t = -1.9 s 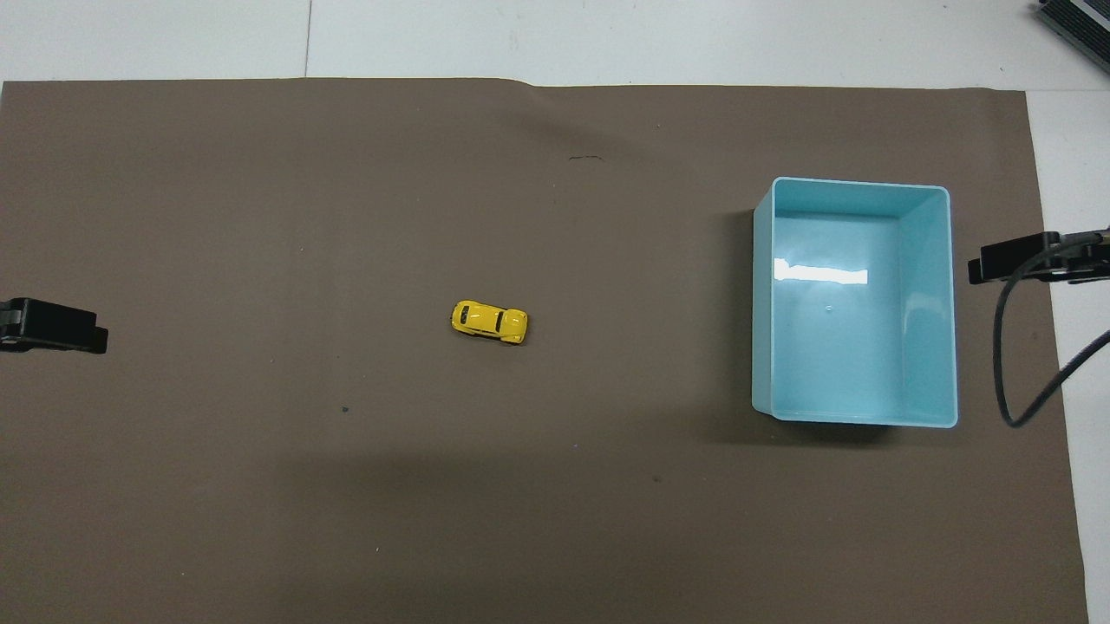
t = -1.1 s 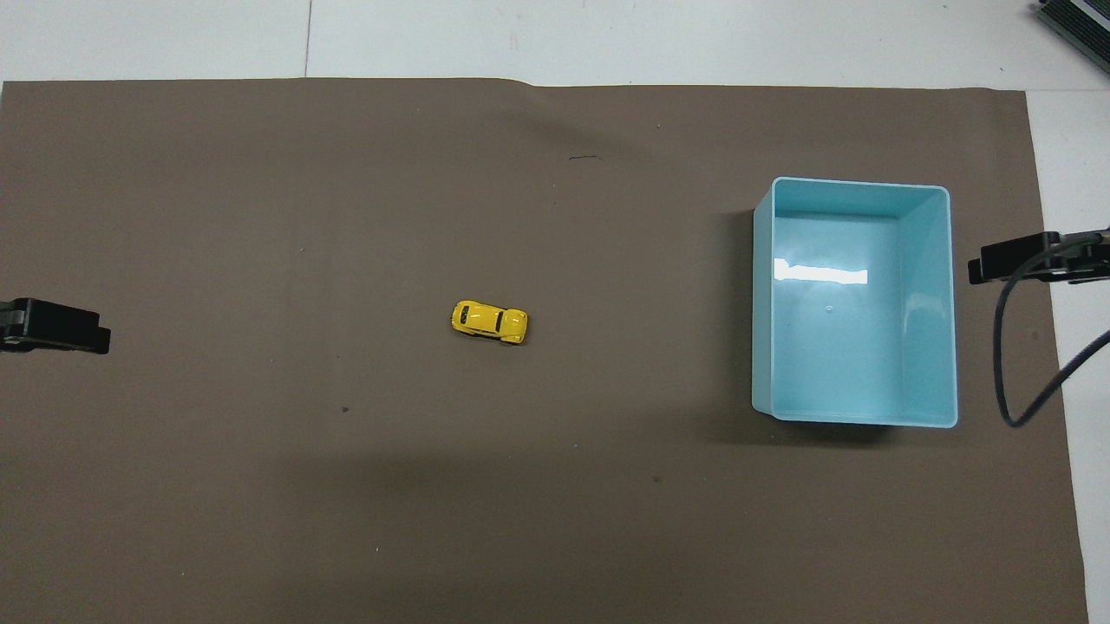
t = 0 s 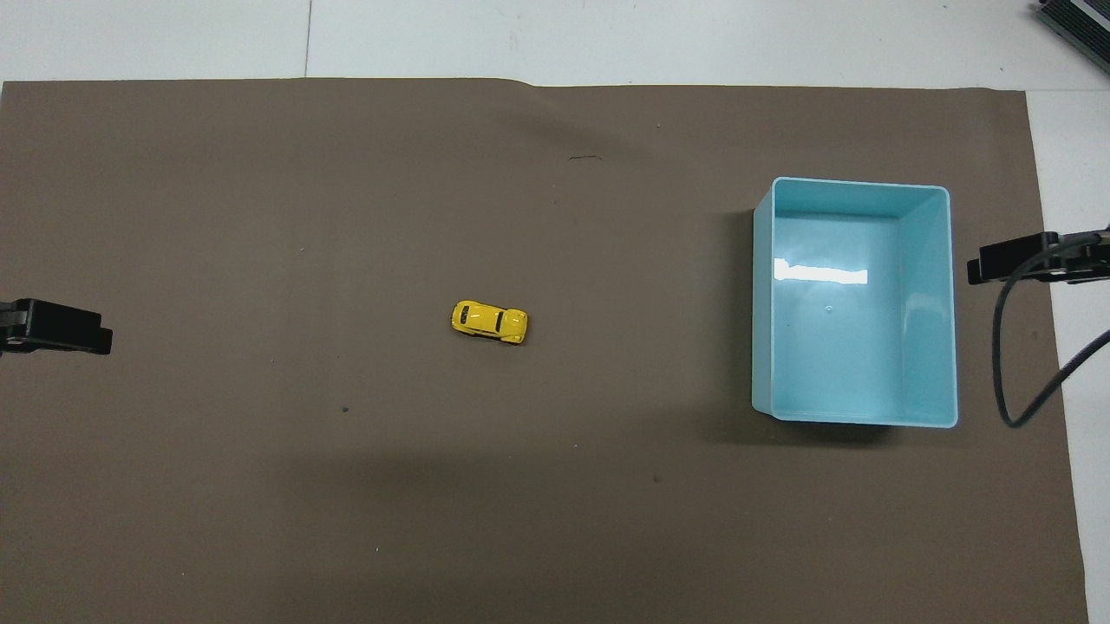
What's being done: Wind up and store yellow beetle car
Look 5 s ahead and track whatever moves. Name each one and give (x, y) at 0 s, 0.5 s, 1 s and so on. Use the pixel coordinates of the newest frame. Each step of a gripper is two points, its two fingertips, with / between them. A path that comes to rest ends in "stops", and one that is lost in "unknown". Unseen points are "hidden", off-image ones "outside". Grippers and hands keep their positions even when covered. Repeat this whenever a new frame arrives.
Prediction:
robot's left gripper: (98, 341)/outside (99, 341)/outside (118, 342)/(15, 353) (139, 334)/(39, 365) (206, 297)/(125, 358) (245, 229)/(211, 311) (328, 223)/(318, 301) (426, 237)/(426, 305) (464, 262)/(465, 325) (493, 289)/(494, 349) (488, 297)/(489, 349)

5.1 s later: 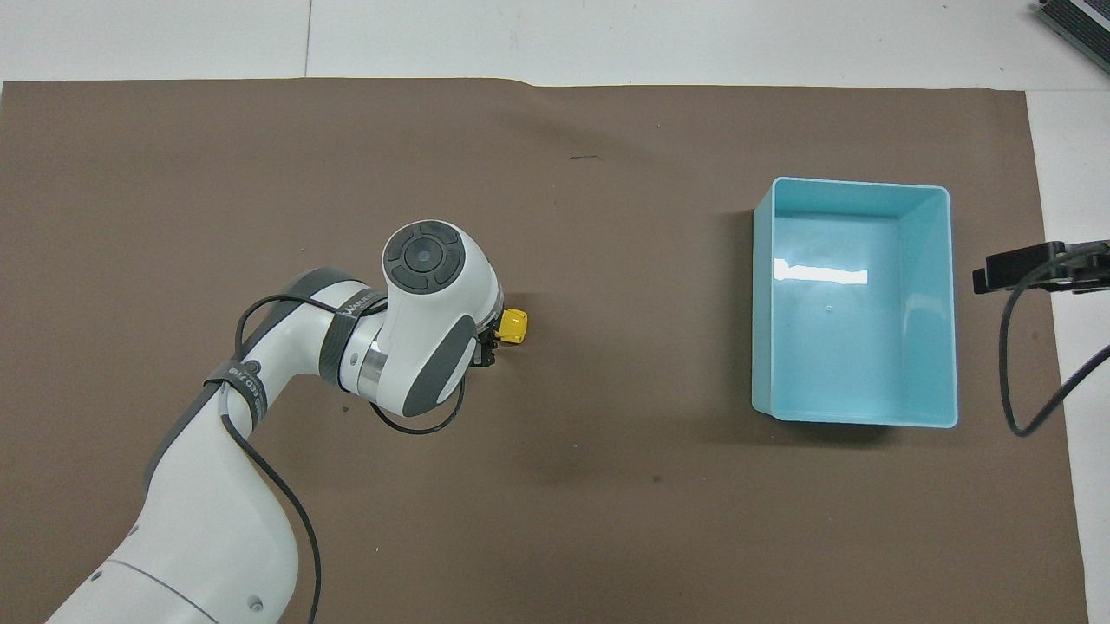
yellow beetle toy car: (489, 322) (489, 322) (485, 321) (467, 318) (442, 315) (426, 313) (458, 310) (578, 303) (693, 294) (709, 293) (709, 293)
robot's left gripper: (487, 301)/(488, 345) (486, 308)/(487, 336) (481, 305)/(485, 334) (461, 303)/(464, 332) (436, 299)/(439, 327) (416, 295)/(419, 323) (402, 270)/(407, 326) (398, 263)/(402, 323) (392, 243)/(392, 306) (380, 224)/(374, 288) (348, 208)/(324, 272)
robot's right gripper: (1074, 282)/(982, 282) (1074, 282)/(982, 282) (1075, 282)/(982, 282) (1075, 282)/(982, 282) (1075, 282)/(982, 282) (1075, 282)/(982, 282) (1074, 282)/(981, 282) (1069, 281)/(976, 282) (1066, 277)/(974, 286) (1042, 269)/(957, 299) (987, 268)/(925, 330)

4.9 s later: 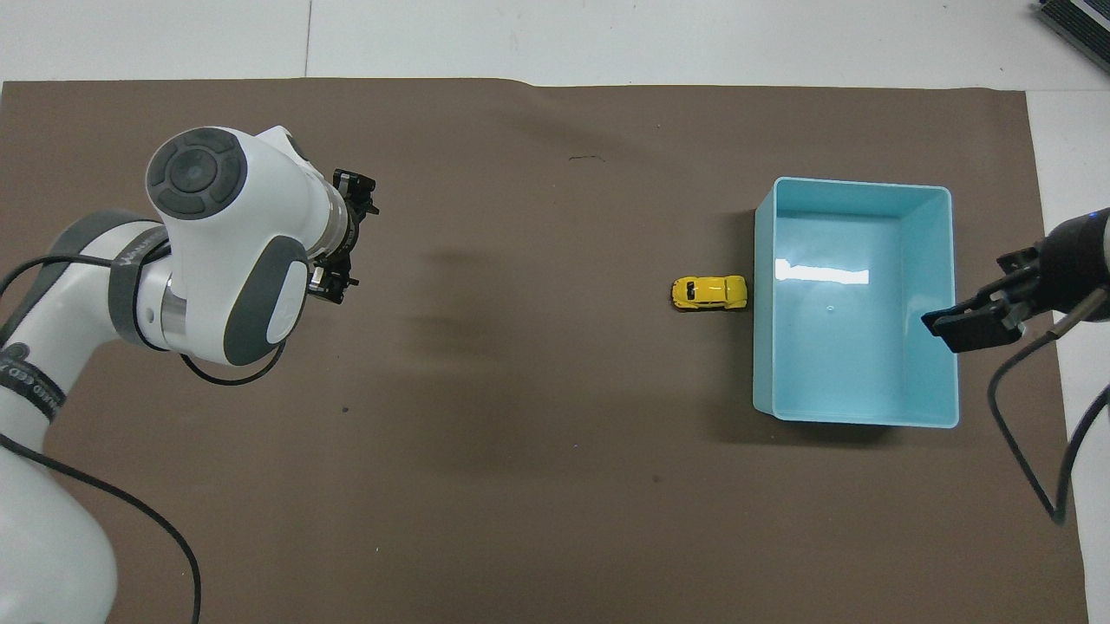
robot's left gripper: (366, 212)/(348, 277) (295, 206)/(256, 269) (243, 232)/(174, 271) (221, 262)/(138, 270) (179, 293)/(84, 294) (133, 303)/(27, 305) (133, 305)/(26, 306) (126, 309)/(20, 312) (123, 319)/(17, 319) (113, 317)/(7, 318) (103, 316)/outside
robot's right gripper: (1004, 268)/(933, 322) (953, 255)/(915, 333) (866, 243)/(852, 322) (800, 233)/(793, 307) (771, 226)/(764, 296) (735, 221)/(730, 287) (722, 227)/(722, 289) (697, 248)/(700, 307) (695, 265)/(701, 322) (701, 276)/(707, 329) (716, 276)/(720, 322)

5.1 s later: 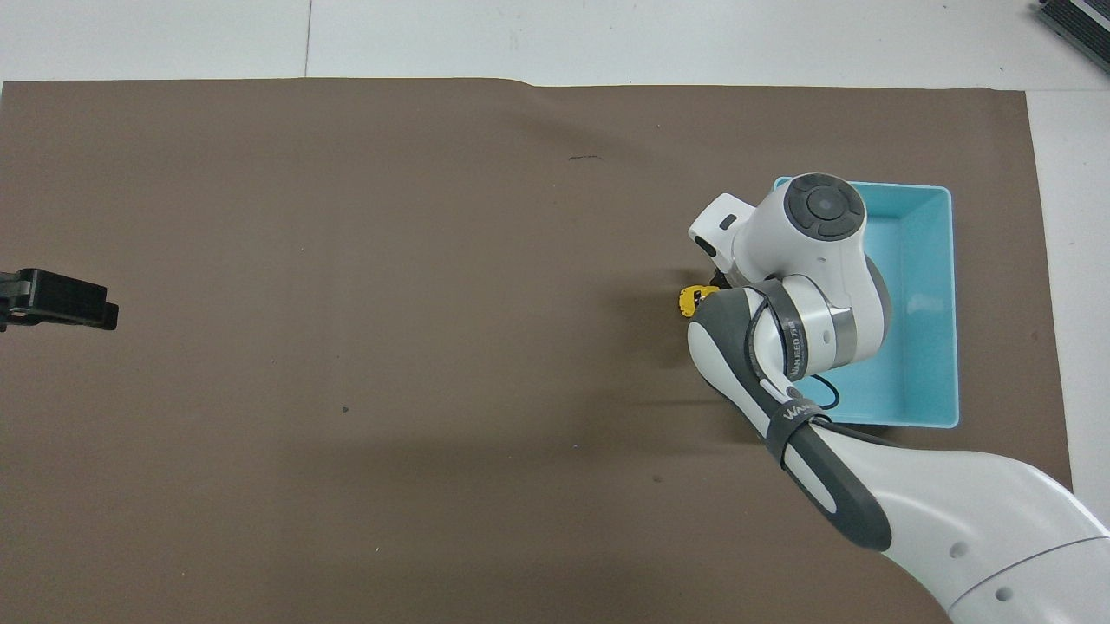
yellow beetle toy car: (716, 300) (703, 301) (686, 300) (673, 301) (665, 302) (664, 305) (694, 301) (779, 289) (843, 295) (861, 313) (860, 323)
robot's right gripper: (717, 281)/(721, 317) (704, 287)/(706, 314) (689, 283)/(689, 311) (673, 286)/(674, 314) (666, 286)/(667, 314) (665, 288)/(667, 316) (689, 282)/(690, 311) (779, 271)/(782, 304) (863, 274)/(868, 306) (858, 299)/(862, 329) (865, 308)/(868, 337)

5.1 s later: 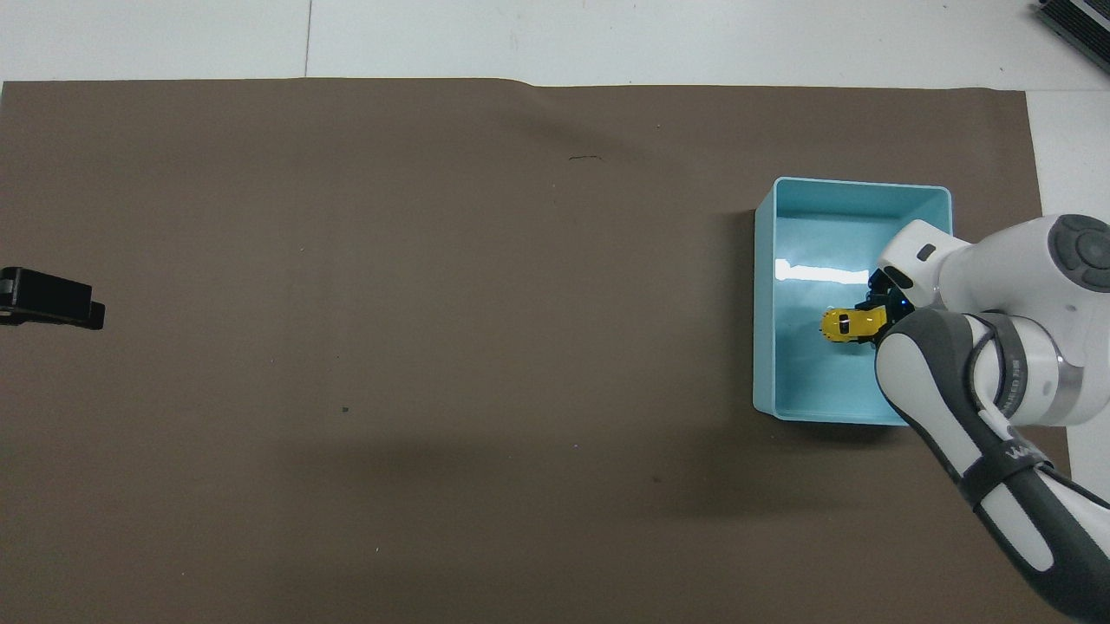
robot's right gripper: (862, 309)/(865, 338) (855, 307)/(858, 336) (848, 297)/(854, 344) (846, 281)/(853, 343) (869, 245)/(874, 311) (887, 221)/(888, 291) (922, 203)/(911, 280) (970, 206)/(935, 286) (988, 226)/(933, 291) (1017, 242)/(940, 285) (1020, 263)/(928, 273)

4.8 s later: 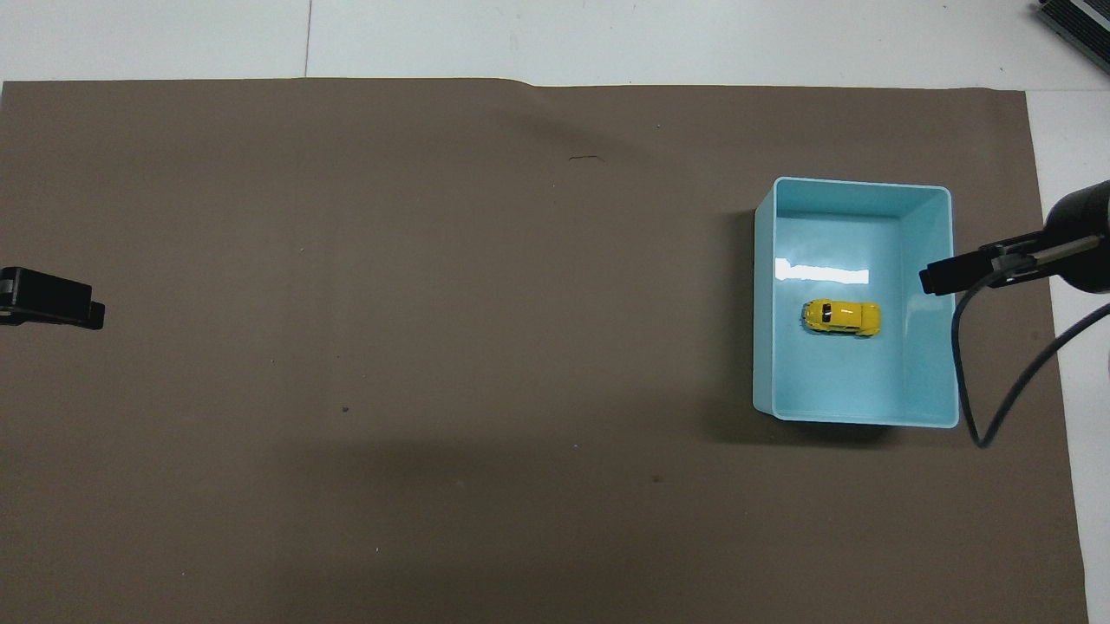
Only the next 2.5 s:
robot's right gripper: (1017, 260)/(930, 281) (1026, 263)/(933, 271) (1076, 280)/(981, 283) stops

